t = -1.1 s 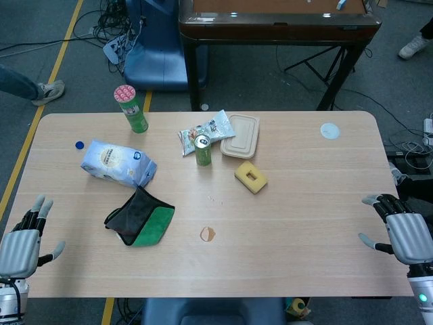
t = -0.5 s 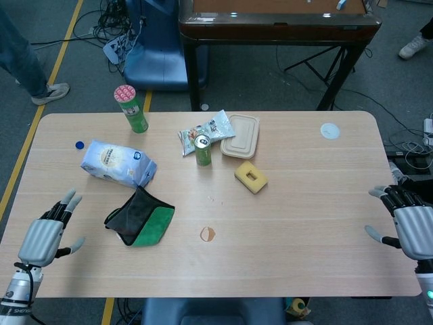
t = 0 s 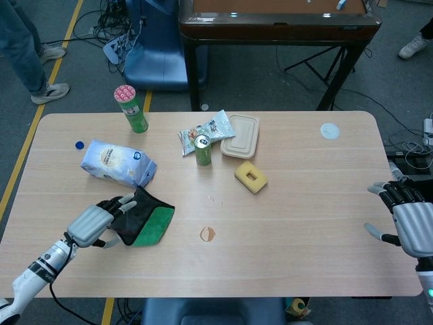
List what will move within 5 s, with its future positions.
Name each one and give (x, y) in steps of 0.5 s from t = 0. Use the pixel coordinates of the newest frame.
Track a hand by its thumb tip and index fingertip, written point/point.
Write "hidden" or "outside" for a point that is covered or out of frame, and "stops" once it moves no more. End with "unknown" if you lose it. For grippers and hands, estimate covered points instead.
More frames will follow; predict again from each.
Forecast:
green and black cloth: (141, 219) (141, 219) (140, 220) (136, 224) (140, 228) (172, 233) (188, 233) (193, 232) (200, 238) (199, 237) (193, 228)
left robot hand: (120, 238)/(135, 202) (137, 244)/(162, 215) (135, 243)/(157, 218) (136, 242)/(149, 222) (144, 239)/(152, 222) (175, 236)/(182, 219) (196, 233)/(202, 217) (205, 232)/(212, 217) (213, 250)/(221, 235) (210, 247)/(219, 232) (201, 232)/(209, 217)
right robot hand: (365, 224)/(367, 189) (367, 226)/(370, 191) (370, 227)/(373, 192) (371, 227)/(375, 192) (371, 227)/(375, 192) (371, 227)/(375, 192) (371, 226)/(375, 192) (373, 228)/(378, 192) stops

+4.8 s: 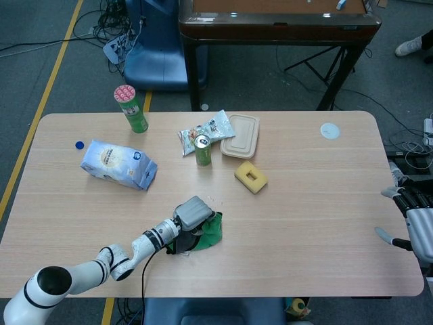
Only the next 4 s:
green and black cloth: (194, 231) (192, 223) (204, 242) (200, 234) (178, 214) (164, 209) (154, 206) (154, 209) (156, 214)
left robot hand: (202, 232)/(210, 218) (200, 232)/(208, 217) (218, 261)/(226, 248) (207, 246)/(216, 233) (182, 225)/(190, 210) (155, 217)/(161, 201) (137, 211)/(145, 193) (132, 206)/(142, 174) (109, 201)/(113, 161)
right robot hand: (375, 227)/(381, 193) (373, 227)/(379, 192) (374, 227)/(380, 193) (375, 227)/(381, 193) (372, 226)/(378, 191) (371, 225)/(375, 191) (370, 225)/(374, 191) (370, 225)/(375, 191) (368, 224)/(372, 190)

